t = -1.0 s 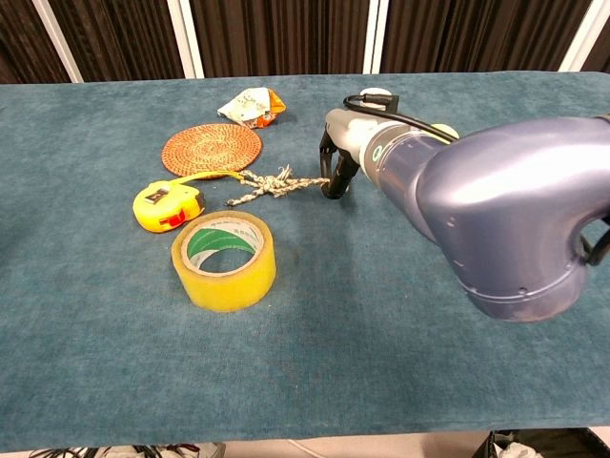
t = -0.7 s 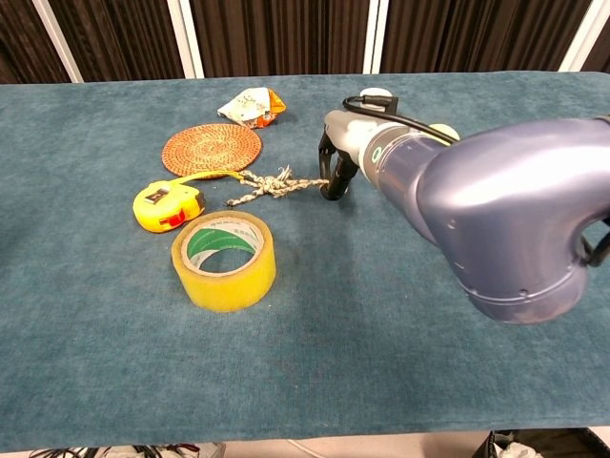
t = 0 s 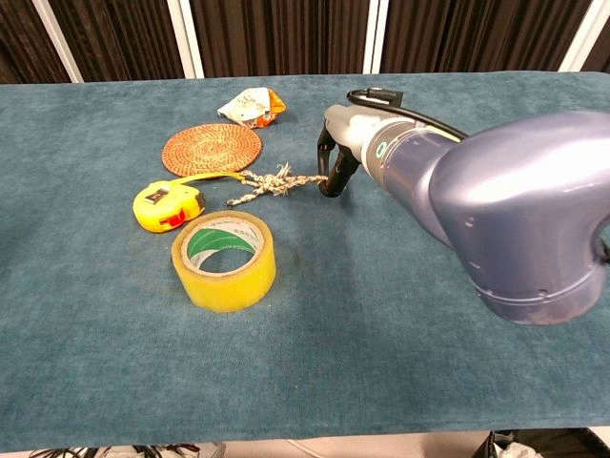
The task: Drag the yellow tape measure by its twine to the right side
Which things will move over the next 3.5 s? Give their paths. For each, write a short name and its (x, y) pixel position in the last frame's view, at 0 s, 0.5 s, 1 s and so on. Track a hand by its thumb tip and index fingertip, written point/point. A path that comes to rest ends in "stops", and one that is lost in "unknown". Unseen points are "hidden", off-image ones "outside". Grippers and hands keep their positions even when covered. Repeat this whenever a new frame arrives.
yellow tape measure: (168, 206) (171, 206) (283, 192) (416, 184) (493, 184) (533, 184) stops
knotted twine: (274, 183) (307, 162) (444, 119) (575, 116) (606, 128) (606, 127) (551, 197) (551, 197)
robot hand: (326, 189)/(323, 177) (377, 148)/(372, 135) (516, 90)/(510, 75) outside outside outside (553, 113)/(532, 26) outside

